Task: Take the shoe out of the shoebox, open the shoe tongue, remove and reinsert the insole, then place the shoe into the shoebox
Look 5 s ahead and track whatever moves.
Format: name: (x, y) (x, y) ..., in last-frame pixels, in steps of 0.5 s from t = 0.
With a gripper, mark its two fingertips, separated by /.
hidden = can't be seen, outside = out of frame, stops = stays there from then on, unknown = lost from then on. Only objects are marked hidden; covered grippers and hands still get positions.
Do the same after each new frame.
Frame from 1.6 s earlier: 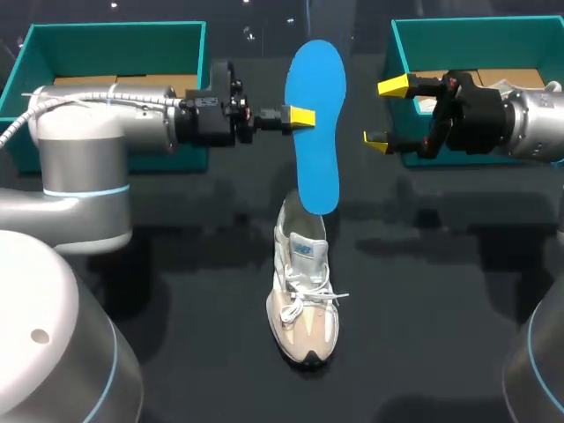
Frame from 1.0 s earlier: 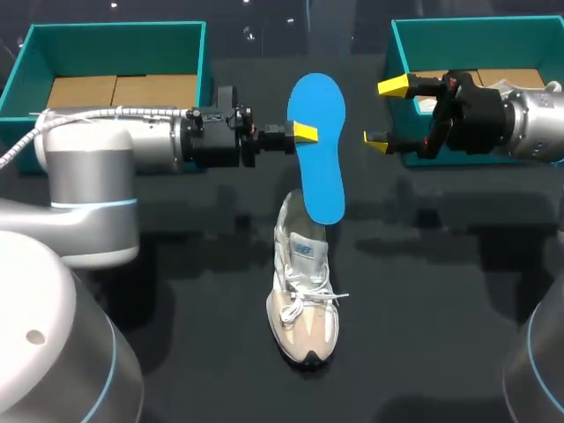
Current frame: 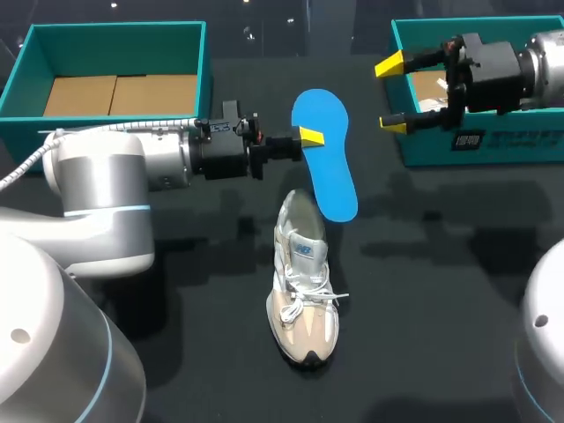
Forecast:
robot's right gripper: (374, 75)/(378, 120) (361, 45)/(386, 93) (325, 40)/(372, 78) (292, 57)/(351, 80) (268, 72)/(331, 84) (257, 74)/(321, 79) (254, 57)/(319, 66) (288, 52)/(346, 76) (314, 58)/(359, 93) (337, 74)/(365, 116) (359, 87)/(368, 132)

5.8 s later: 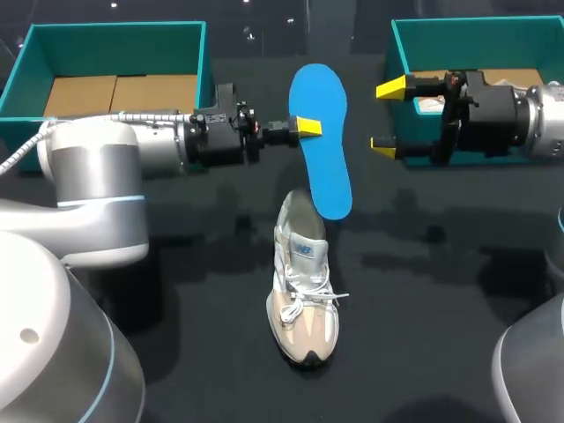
blue and black insole: (322, 138) (300, 96) (293, 75) (286, 75) (289, 90) (293, 104) (304, 109) (321, 108) (330, 108) (335, 110) (339, 111)
robot's left gripper: (320, 131)/(321, 129) (297, 98)/(297, 98) (294, 93)/(294, 94) (284, 99)/(284, 102) (289, 104)/(289, 108) (286, 106)/(286, 110) (299, 105)/(299, 108) (318, 104)/(318, 107) (327, 104)/(326, 107) (331, 105)/(331, 107) (333, 106)/(332, 109)
robot's right gripper: (375, 94)/(370, 139) (375, 93)/(371, 138) (375, 93)/(371, 138) (375, 93)/(370, 138) (375, 93)/(370, 138) (375, 93)/(370, 138) (367, 94)/(364, 141) (350, 99)/(349, 137) (336, 111)/(336, 137) (327, 113)/(328, 132) (328, 120)/(329, 125)

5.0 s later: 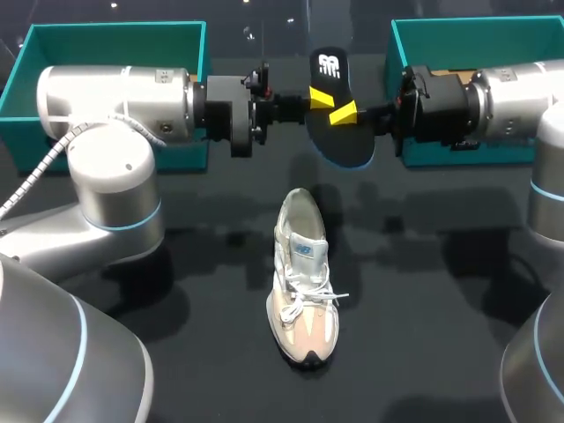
blue and black insole: (339, 111) (345, 108) (350, 105) (357, 97) (357, 91) (343, 101) (332, 113) (321, 124) (313, 133) (307, 137) (298, 139)
robot's left gripper: (333, 106)/(332, 109) (320, 97)/(317, 121) (284, 88)/(270, 138) (284, 101)/(267, 153) (268, 106)/(253, 158) (259, 141)/(249, 180) (252, 173)/(247, 208) (255, 194)/(245, 231) (260, 208)/(251, 244) (263, 209)/(255, 245) (269, 213)/(261, 249)
robot's right gripper: (328, 120)/(329, 125) (335, 121)/(335, 123) (344, 116)/(344, 118) (348, 109)/(348, 110) (348, 111)/(349, 112) (336, 124)/(337, 124) (325, 131)/(326, 131) (316, 145)/(316, 145) (303, 159)/(303, 159) (300, 161)/(300, 161) (291, 162)/(290, 162)

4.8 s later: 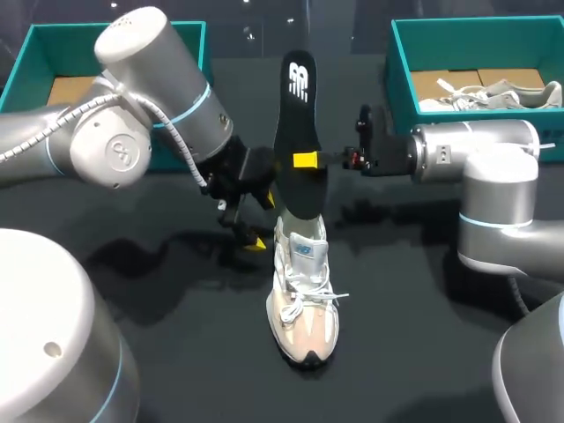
blue and black insole: (300, 138) (296, 140) (293, 144) (294, 152) (296, 163) (297, 169) (298, 173) (299, 182) (300, 193) (300, 207) (301, 210)
robot's right gripper: (293, 161)/(293, 161) (288, 166)/(288, 165) (284, 168)/(284, 167) (287, 176)/(287, 176) (288, 187)/(289, 186) (290, 194)/(290, 194) (290, 195)/(291, 195) (292, 203)/(292, 203) (293, 214)/(293, 214) (291, 230)/(291, 230) (292, 235)/(292, 235)

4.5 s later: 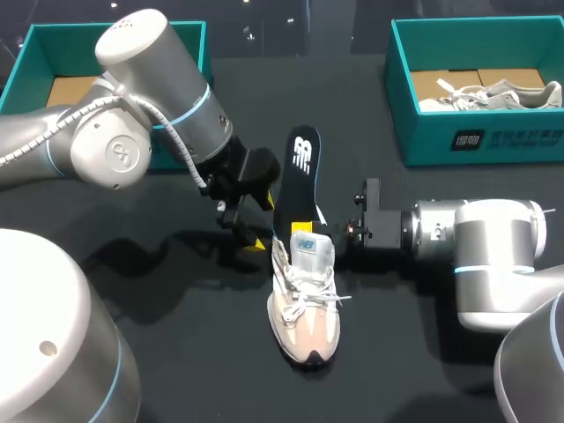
blue and black insole: (300, 207) (301, 210) (301, 210) (300, 208) (300, 206) (300, 211) (301, 220) (303, 230) (303, 234) (303, 237) (304, 255)
robot's right gripper: (291, 230)/(291, 230) (292, 235)/(292, 235) (293, 235)/(293, 235) (292, 231)/(293, 229) (292, 221)/(294, 218) (285, 200)/(286, 199) (290, 213)/(290, 212) (288, 233)/(289, 233) (287, 225)/(289, 222) (291, 205)/(291, 204) (290, 230)/(290, 230)

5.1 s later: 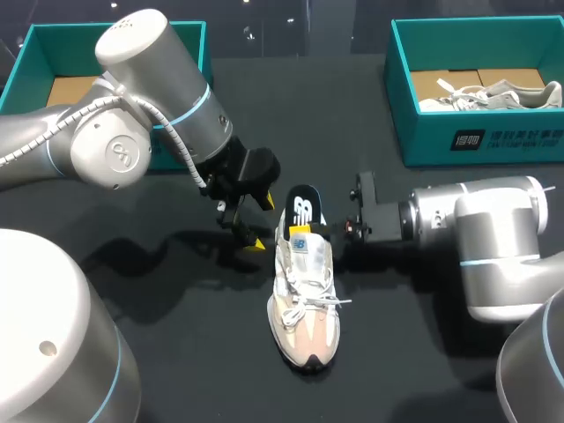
blue and black insole: (304, 258) (304, 264) (305, 270) (305, 273) stops
robot's left gripper: (268, 213)/(260, 249) (268, 213)/(260, 249) (268, 213)/(260, 249) (268, 213)/(260, 249) (268, 213)/(260, 249) (268, 213)/(260, 249) (267, 209)/(259, 245) (255, 199)/(245, 235) (243, 190)/(228, 224) (222, 169)/(200, 200) (200, 139)/(172, 168)
robot's right gripper: (289, 234)/(289, 234) (289, 222)/(292, 219) (295, 217)/(296, 217) (293, 230)/(294, 230) (294, 214)/(295, 212) (290, 230)/(290, 230) (292, 219)/(297, 217) (309, 209)/(315, 208) (340, 207)/(348, 208) (372, 194)/(381, 196) (377, 182)/(379, 183)

